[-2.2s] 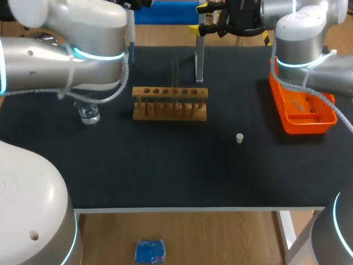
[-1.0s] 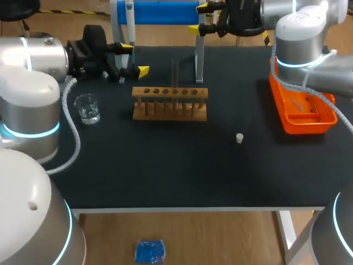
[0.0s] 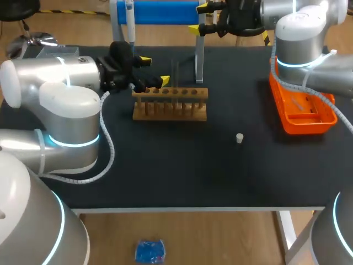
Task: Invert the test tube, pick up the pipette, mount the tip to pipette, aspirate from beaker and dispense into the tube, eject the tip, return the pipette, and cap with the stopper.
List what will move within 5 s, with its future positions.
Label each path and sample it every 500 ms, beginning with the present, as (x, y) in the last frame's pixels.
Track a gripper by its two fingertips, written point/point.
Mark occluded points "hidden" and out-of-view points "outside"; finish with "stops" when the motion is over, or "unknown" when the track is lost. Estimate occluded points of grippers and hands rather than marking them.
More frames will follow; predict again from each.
robot's right gripper: (188, 28)/(194, 12) (188, 28)/(194, 12) (195, 37)/(202, 19) (231, 71)/(237, 54) (253, 103)/(259, 85) (253, 127)/(258, 108) (243, 143)/(249, 123) (238, 146)/(245, 126) (235, 143)/(240, 130) stops

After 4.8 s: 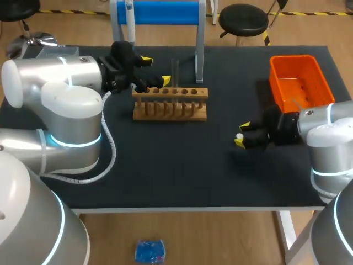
white stopper: (239, 138) (239, 138) (239, 138) (239, 138) (239, 137) (236, 125) (227, 96) (218, 68) (197, 52) (188, 53) (180, 51)
robot's right gripper: (234, 142)/(238, 130) (233, 141)/(237, 132) (233, 141)/(237, 132) (233, 141)/(236, 133) (234, 139)/(236, 135) (234, 136)/(235, 133) (226, 108)/(228, 104) (212, 70)/(214, 66) (193, 55)/(195, 51) (183, 56)/(185, 52) (176, 52)/(178, 49)

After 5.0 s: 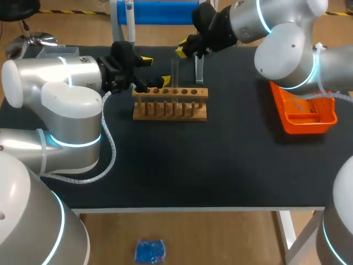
white stopper: (180, 51) (177, 52) (174, 53) (173, 53) (174, 53) (174, 55) (176, 56) (177, 57) stops
robot's right gripper: (176, 52)/(178, 49) (172, 53)/(174, 49) (169, 54)/(171, 51) (168, 56)/(170, 52) (167, 53)/(169, 50) (169, 58)/(170, 54) (170, 59)/(172, 55) (172, 59)/(173, 56) (171, 61)/(173, 57) (171, 64)/(173, 60) (169, 68)/(175, 54)

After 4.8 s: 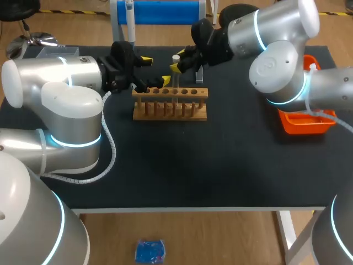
robot's right gripper: (170, 68)/(175, 59) (171, 66)/(179, 49) (176, 63)/(180, 47) (177, 57)/(177, 54) (173, 56)/(173, 55) (170, 56)/(170, 56) (170, 55)/(170, 55) (169, 57)/(169, 57) (169, 58)/(169, 58) (172, 53)/(172, 51) (184, 52)/(182, 36)

